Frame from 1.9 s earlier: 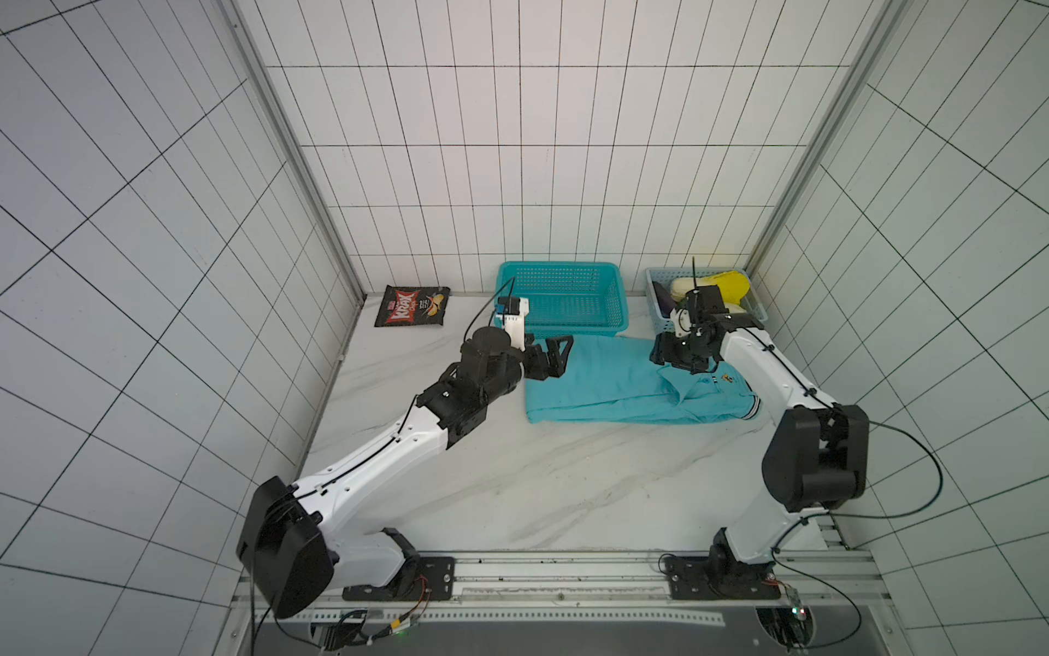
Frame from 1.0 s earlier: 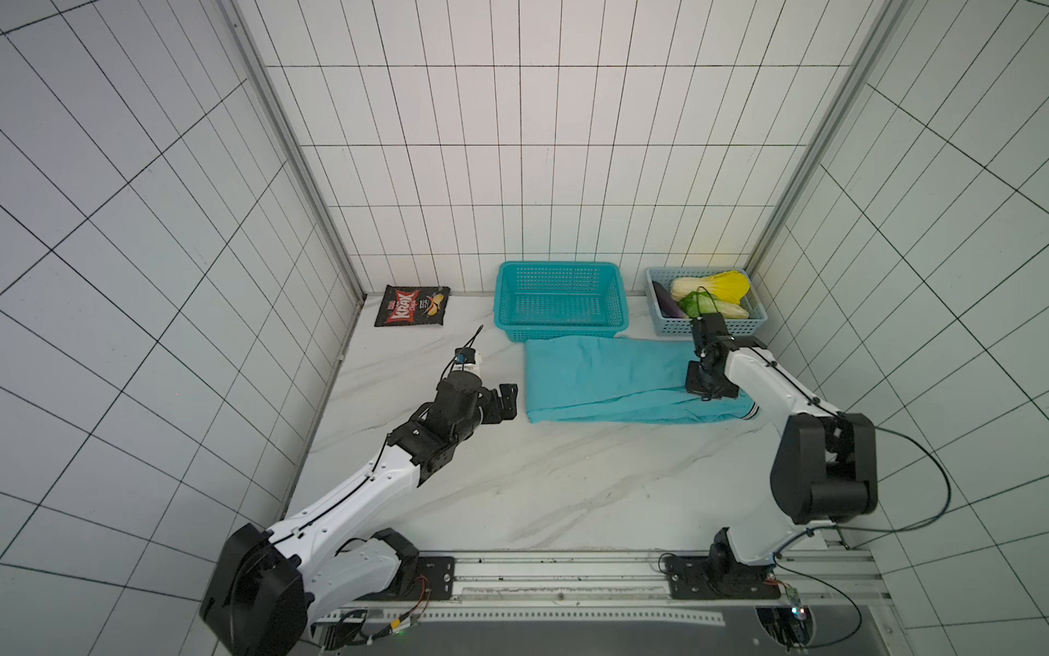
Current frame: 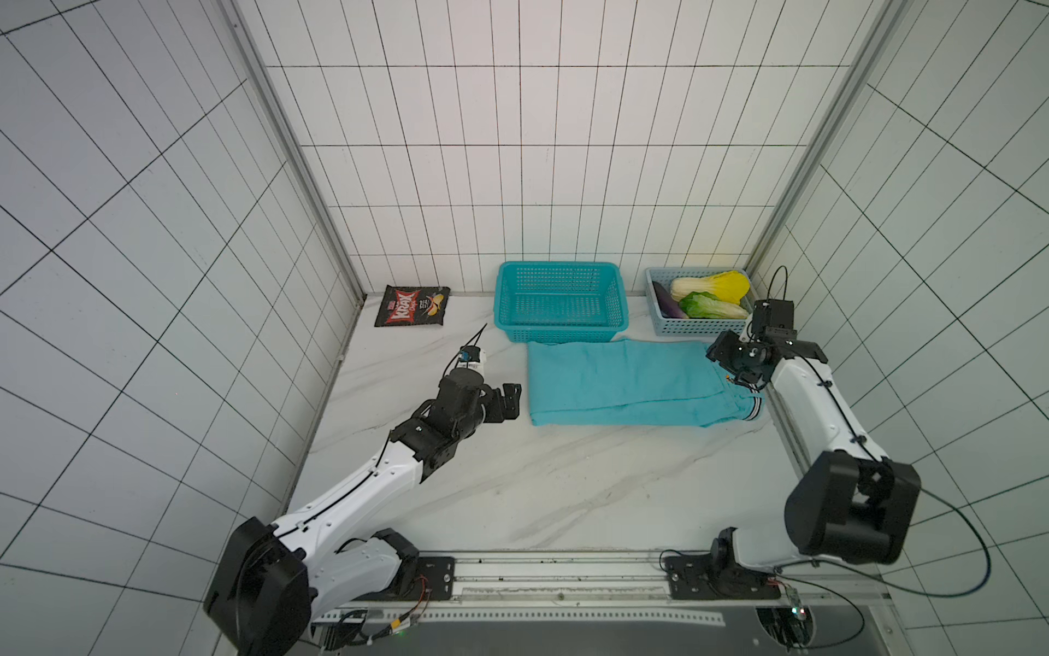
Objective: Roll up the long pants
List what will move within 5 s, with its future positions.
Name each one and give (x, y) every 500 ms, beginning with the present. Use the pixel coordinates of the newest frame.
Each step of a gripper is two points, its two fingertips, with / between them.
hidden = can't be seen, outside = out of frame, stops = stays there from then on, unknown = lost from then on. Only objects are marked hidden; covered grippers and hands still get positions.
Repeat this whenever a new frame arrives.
teal long pants: (636, 384) (636, 384) (636, 384) (636, 384) (638, 384) (639, 384) (639, 384) (639, 384) (584, 385) (549, 391) (538, 402)
robot's left gripper: (482, 389)/(519, 387) (494, 389)/(530, 394) (494, 389)/(531, 395) (492, 389)/(529, 393) (490, 387)/(528, 391) (491, 386)/(529, 390) (492, 388)/(529, 391) (495, 388)/(532, 391) (479, 380)/(517, 380) (442, 380)/(481, 372) (447, 386)/(484, 377)
robot's right gripper: (710, 350)/(730, 364) (713, 371)/(729, 386) (709, 383)/(716, 390) (715, 365)/(716, 366) (725, 376)/(726, 377) (730, 393)/(749, 411) (725, 373)/(754, 395) (703, 386)/(727, 398) (674, 394)/(679, 395) (599, 410)/(608, 409) (611, 379)/(633, 384)

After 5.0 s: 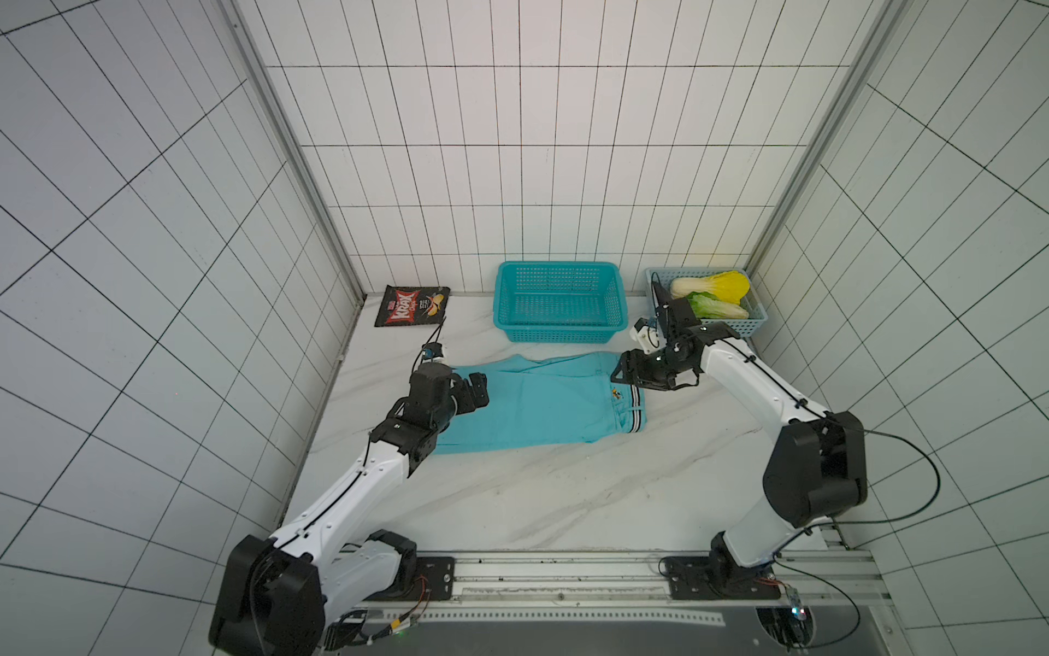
teal long pants: (538, 402) (538, 402) (538, 402) (538, 402) (538, 402) (542, 402) (602, 435) (597, 441) (591, 440) (568, 456) (575, 469)
teal plastic basket: (561, 300) (561, 300) (561, 300) (561, 300) (561, 300) (561, 300) (561, 300) (561, 300) (561, 300) (530, 300) (498, 300)
robot's left gripper: (447, 386)/(484, 377) (446, 386)/(483, 377) (443, 385)/(480, 376) (436, 385)/(473, 373) (453, 390)/(456, 389) (472, 390)/(473, 390) (529, 445)/(530, 445) (575, 365)/(575, 365) (577, 432)/(577, 432) (558, 466)/(559, 466) (570, 443)/(572, 443)
robot's right gripper: (611, 379)/(633, 384) (596, 399)/(613, 403) (600, 397)/(601, 397) (627, 374)/(629, 374) (643, 371)/(663, 373) (606, 405)/(607, 405) (620, 379)/(621, 379) (687, 372)/(688, 373) (663, 385)/(663, 385) (594, 366)/(595, 366) (606, 361)/(607, 361)

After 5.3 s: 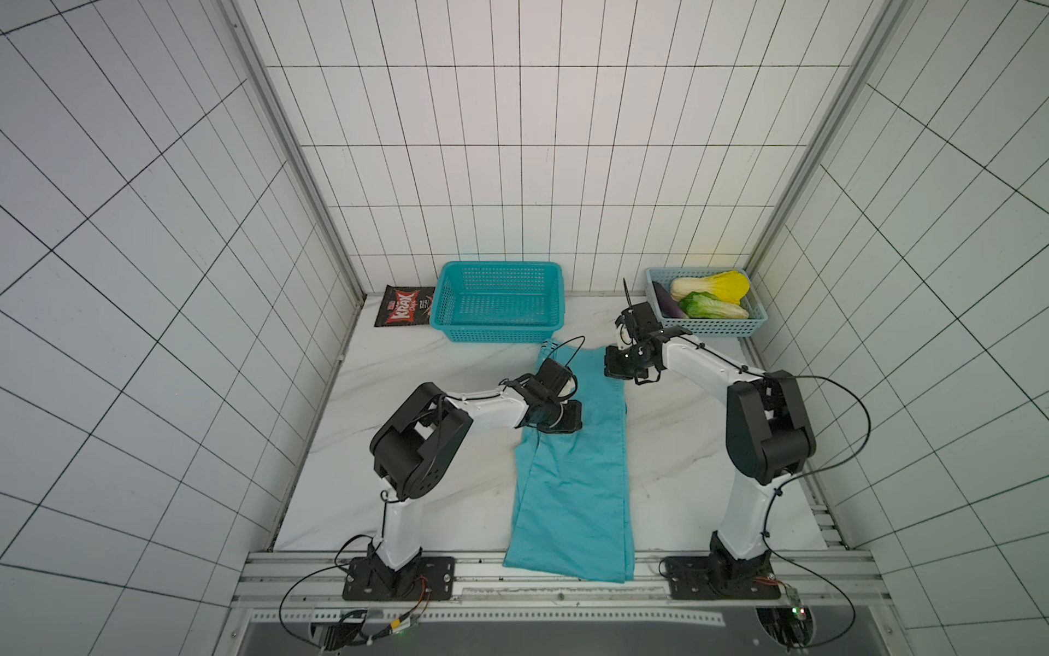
teal long pants: (575, 469) (584, 456) (594, 419) (597, 412) (597, 412) (597, 412) (593, 412) (586, 412) (583, 412) stops
robot's left gripper: (581, 426)/(582, 426) (605, 395)/(607, 395) (613, 354)/(615, 354) (579, 359)/(587, 358) (528, 465)/(552, 455) (558, 475)/(571, 469) (557, 477)/(557, 477) (537, 472)/(538, 471) (539, 461)/(540, 461) (536, 466)/(536, 466) (525, 460)/(525, 459)
robot's right gripper: (607, 371)/(607, 371) (664, 359)/(665, 359) (669, 397)/(670, 398) (641, 445)/(660, 452) (632, 480)/(658, 496) (631, 485)/(641, 491) (638, 445)/(668, 448) (584, 512)/(606, 475) (563, 524)/(577, 486) (567, 501)/(567, 500) (557, 528)/(571, 492)

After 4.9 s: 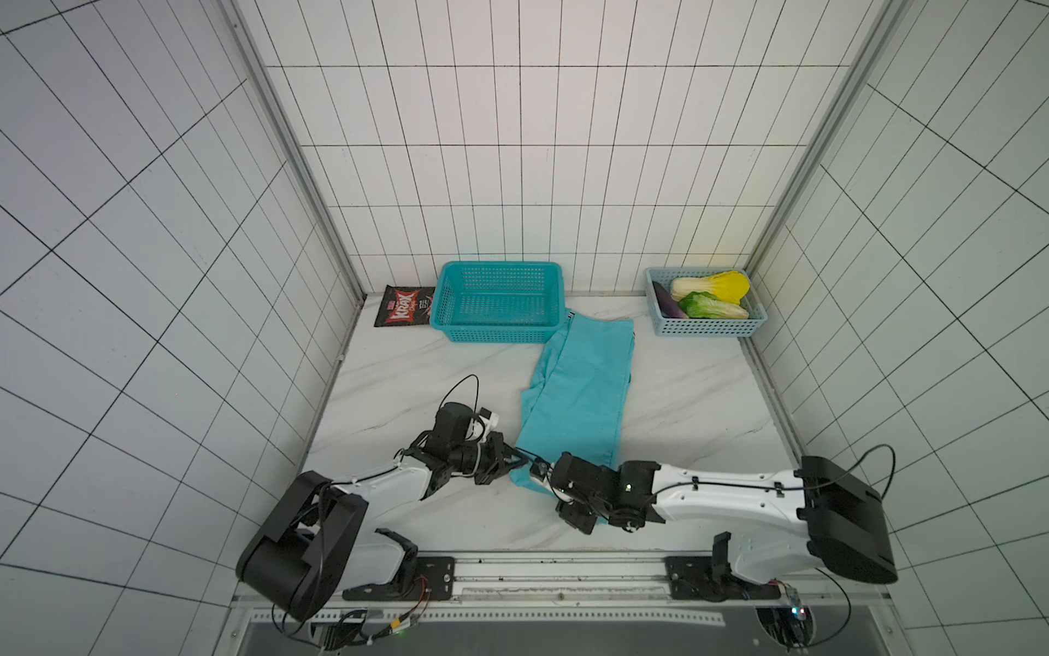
robot's left gripper: (526, 461)/(526, 460) (524, 454)/(525, 453) (521, 452)/(521, 451) (503, 457)/(514, 440) (485, 432)/(494, 425) (508, 441)/(514, 440) (530, 442)/(536, 442) (528, 449)/(533, 448) (527, 448)/(531, 447) (527, 445)/(532, 443) (520, 427)/(525, 425)
robot's right gripper: (559, 509)/(567, 492) (536, 507)/(556, 467) (544, 472)/(548, 465) (545, 498)/(545, 496) (545, 484)/(546, 482) (550, 474)/(557, 459) (570, 414)/(584, 397) (561, 513)/(575, 481) (537, 504)/(545, 473) (541, 465)/(545, 448) (561, 457)/(562, 455)

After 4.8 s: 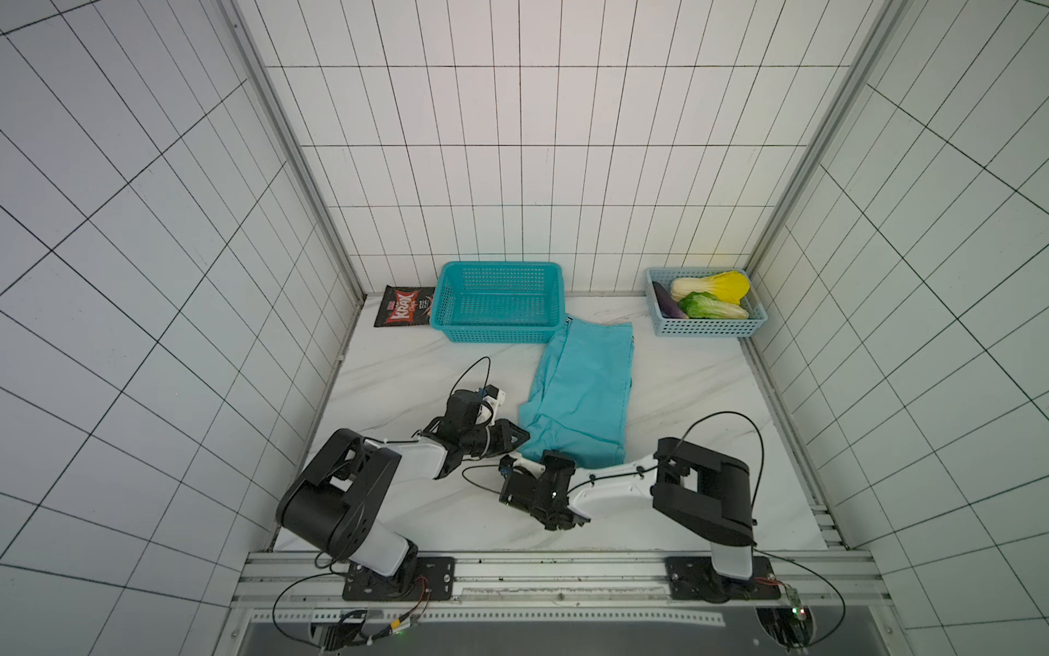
teal long pants: (580, 395) (575, 428) (577, 415) (574, 418) (575, 415) (573, 414) (572, 415) (575, 409) (578, 405) (580, 403) (594, 377)
robot's left gripper: (524, 438)/(529, 437) (499, 387)/(506, 385) (502, 404)/(510, 402) (532, 416)/(538, 416) (538, 423)/(543, 423) (530, 421)/(533, 421) (529, 420)/(532, 420) (524, 417)/(526, 416) (520, 414)/(523, 413) (517, 408)/(520, 408) (510, 397)/(513, 396)
robot's right gripper: (555, 455)/(556, 453) (553, 469)/(554, 467) (564, 420)/(565, 419) (559, 430)/(560, 429) (556, 428)/(559, 424) (565, 395)/(582, 381) (580, 440)/(590, 435) (588, 431)/(605, 423) (559, 473)/(574, 440) (560, 454)/(570, 427) (574, 422)/(577, 413)

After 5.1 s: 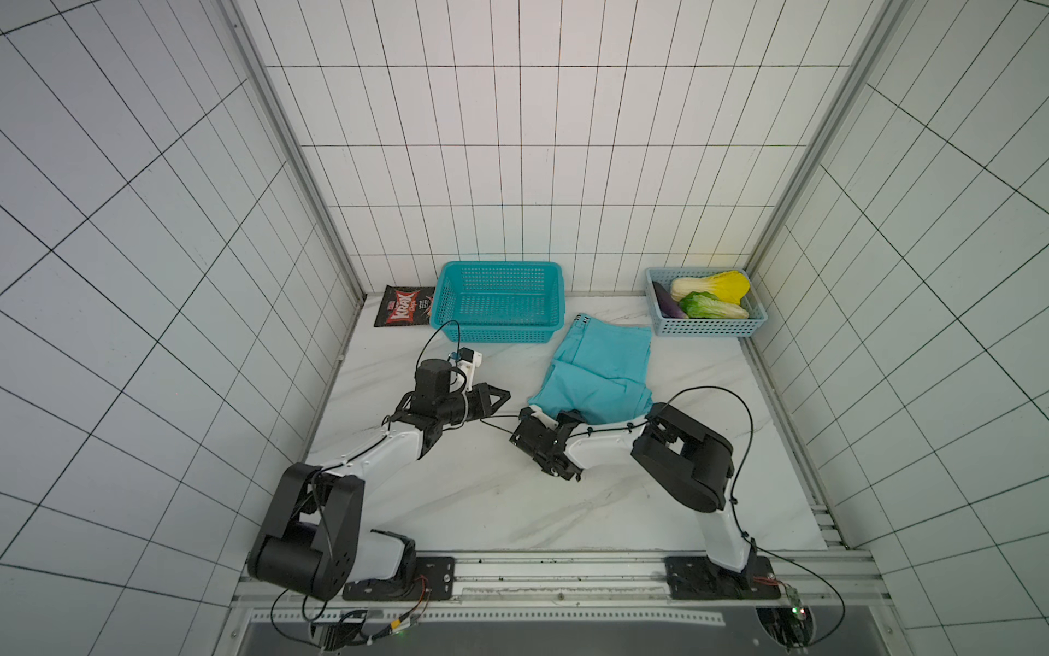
teal long pants: (597, 372) (584, 400) (569, 441) (568, 441) (567, 434) (566, 428) (566, 422) (565, 418) stops
robot's left gripper: (507, 396)/(510, 395) (500, 389)/(503, 389) (538, 395)/(541, 395) (545, 441)/(545, 441) (521, 429)/(521, 429) (523, 388)/(523, 388) (537, 417)/(537, 417) stops
robot's right gripper: (575, 419)/(578, 412) (567, 449)/(568, 447) (556, 490)/(557, 488) (561, 457)/(561, 456) (559, 422)/(560, 421) (558, 421)/(559, 420) (555, 414)/(560, 409) (576, 386)/(584, 378) (579, 417)/(582, 415) (550, 443)/(566, 416) (553, 449)/(561, 426)

